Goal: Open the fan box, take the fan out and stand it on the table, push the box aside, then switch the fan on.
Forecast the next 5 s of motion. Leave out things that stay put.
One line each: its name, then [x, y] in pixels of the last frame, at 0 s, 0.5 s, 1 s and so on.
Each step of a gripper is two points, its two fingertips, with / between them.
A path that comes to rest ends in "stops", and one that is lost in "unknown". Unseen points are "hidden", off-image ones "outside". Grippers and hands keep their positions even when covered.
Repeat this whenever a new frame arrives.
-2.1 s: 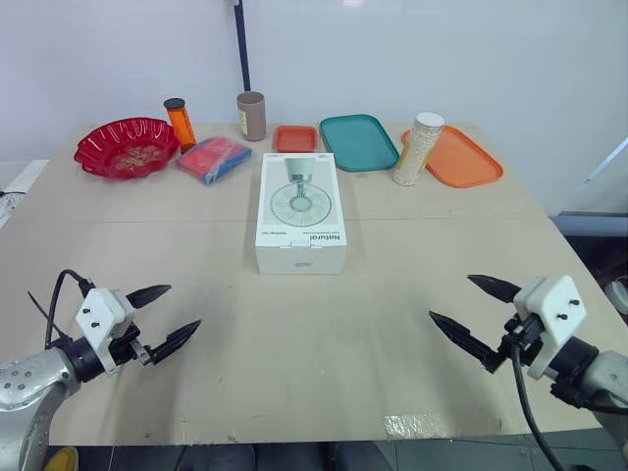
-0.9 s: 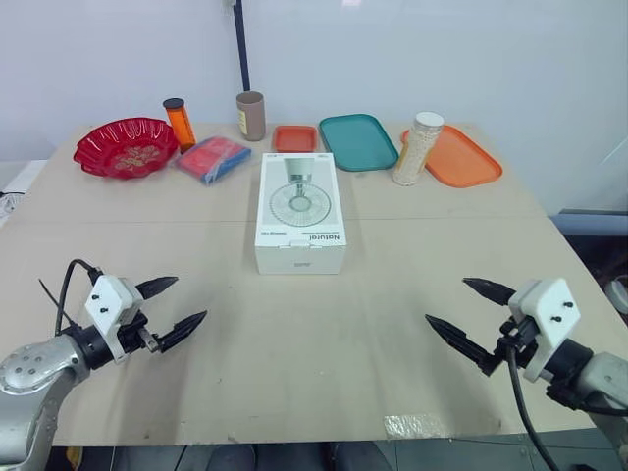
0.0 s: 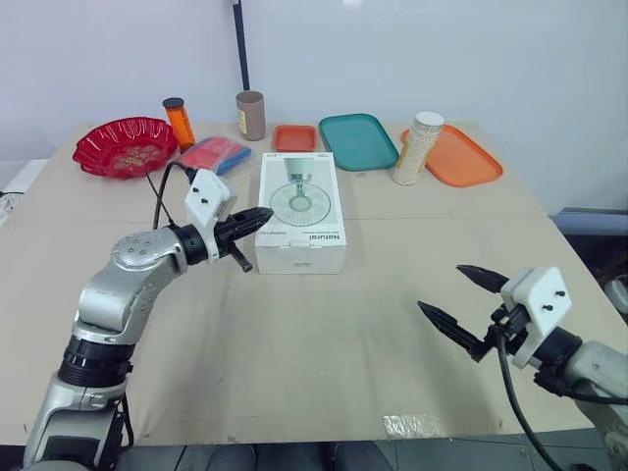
left gripper: [271, 209]/[274, 212] [279, 212]/[282, 215] [287, 215]/[290, 218] [290, 215]/[293, 218] [292, 215]/[295, 218] stops
right gripper: [456, 266]/[417, 301] [433, 253]/[395, 290] [410, 239]/[374, 280] [376, 228]/[342, 265] [341, 216]/[310, 251] [331, 211]/[301, 246] [332, 203]/[303, 238] [336, 189]/[306, 224] [350, 199]/[319, 231] [365, 236]/[335, 266] [348, 256]/[320, 289]

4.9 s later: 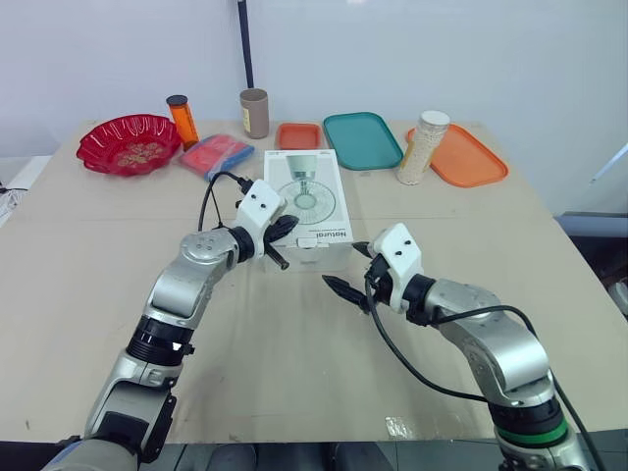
white fan box: [305, 212] [304, 225] stops
left gripper: [296, 217]/[299, 220] [292, 217]/[295, 220] [291, 216]/[294, 219] [270, 202]/[273, 204] [236, 186]/[239, 188] [242, 197]/[245, 200] [279, 210]/[282, 213] [293, 217]/[296, 220] [295, 219]/[298, 222] [297, 219]/[300, 222] [300, 220]/[303, 222]
right gripper: [351, 244]/[322, 275] [333, 304]/[314, 344] [343, 276]/[316, 303] [341, 273]/[313, 299] [334, 251]/[308, 279] [328, 223]/[301, 248] [333, 219]/[304, 240] [326, 231]/[298, 257] [305, 255]/[293, 270] [302, 266]/[300, 269] [328, 271]/[326, 275]

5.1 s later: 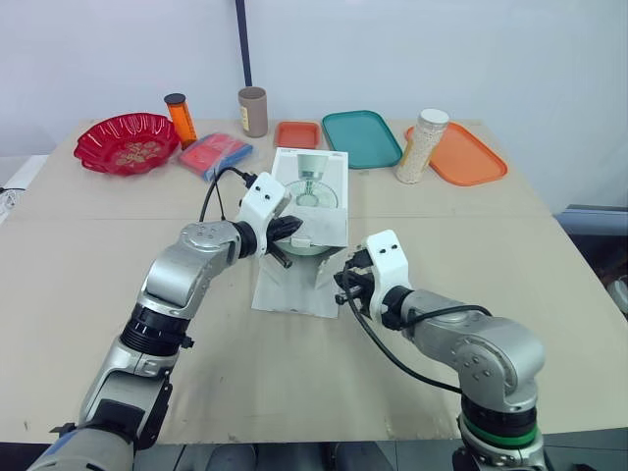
left gripper: [300, 220]/[303, 222] [301, 220]/[304, 223] [302, 220]/[305, 223] [304, 221]/[307, 223] [306, 220]/[309, 223] [302, 202]/[305, 205] [286, 182]/[289, 185] [255, 209]/[258, 212] [285, 243]/[288, 246] [266, 248]/[269, 251] [252, 247]/[255, 250]
right gripper: [336, 273]/[334, 277] [318, 237]/[316, 240] [331, 256]/[329, 260] [357, 261]/[355, 265] [358, 246]/[356, 250] [351, 218]/[349, 222] [343, 200]/[341, 203] [319, 217]/[317, 220] stops

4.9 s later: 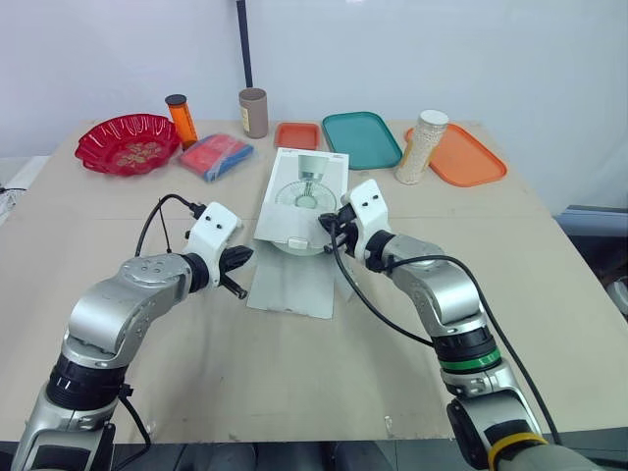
left gripper: [251, 249]/[254, 252] [255, 237]/[258, 240] [249, 243]/[252, 245] [237, 261]/[240, 263] [258, 267]/[259, 270] [289, 265]/[288, 270] [292, 255]/[290, 263] [296, 251]/[293, 260] [300, 247]/[297, 256] [299, 234]/[296, 248] [304, 236]/[300, 248]

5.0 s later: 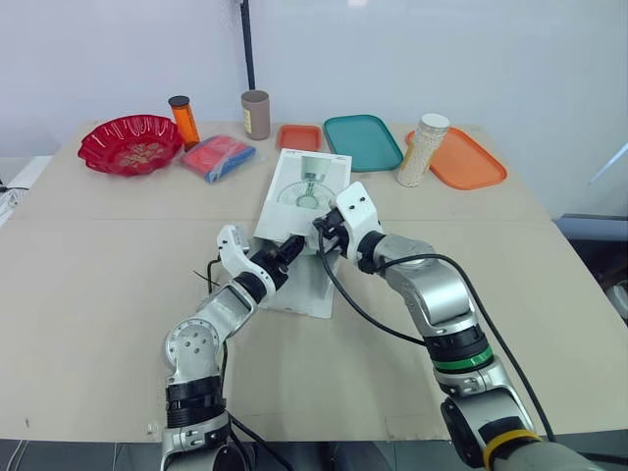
mint green desk fan: [306, 216] [306, 216] [304, 218] [300, 227] [295, 236] [292, 243] stops
left gripper: [304, 236]/[300, 248] [304, 238]/[301, 246] [299, 241]/[297, 248] [290, 253]/[288, 259] [280, 264]/[278, 271] [272, 271]/[270, 278] [268, 255]/[266, 266] [267, 241]/[263, 256] [275, 247]/[272, 258] [270, 256]/[268, 263] [266, 264]/[264, 270]

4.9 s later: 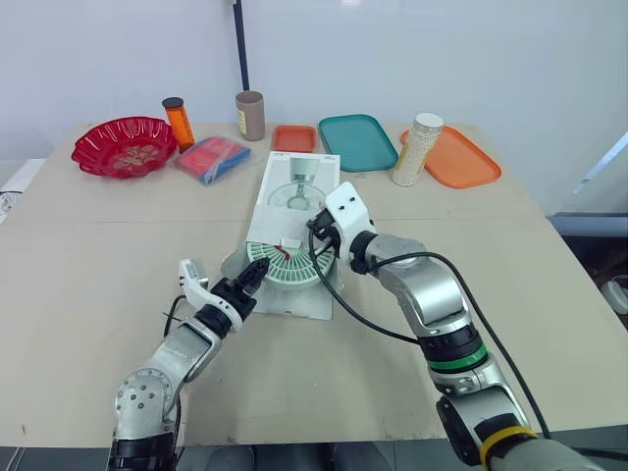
mint green desk fan: [293, 243] [281, 264] [274, 277] [267, 295] [261, 310] [259, 315] [259, 312] [257, 310] stops
left gripper: [269, 258]/[267, 265] [256, 286]/[253, 292] [250, 302]/[247, 310] [243, 326]/[240, 333] [235, 345]/[232, 352] [228, 350]/[225, 359] [208, 336]/[204, 351] [155, 330]/[174, 337] [135, 320]/[166, 336] [150, 310]/[175, 339] [164, 301]/[183, 337]
right gripper: [307, 222]/[305, 225] [305, 221]/[303, 224] [305, 221]/[303, 224] [304, 219]/[302, 222] [301, 219]/[299, 222] [298, 219]/[296, 222] [296, 222]/[294, 225] [291, 227]/[289, 230] [298, 205]/[288, 215] [322, 208]/[314, 237] [353, 238]/[358, 293]

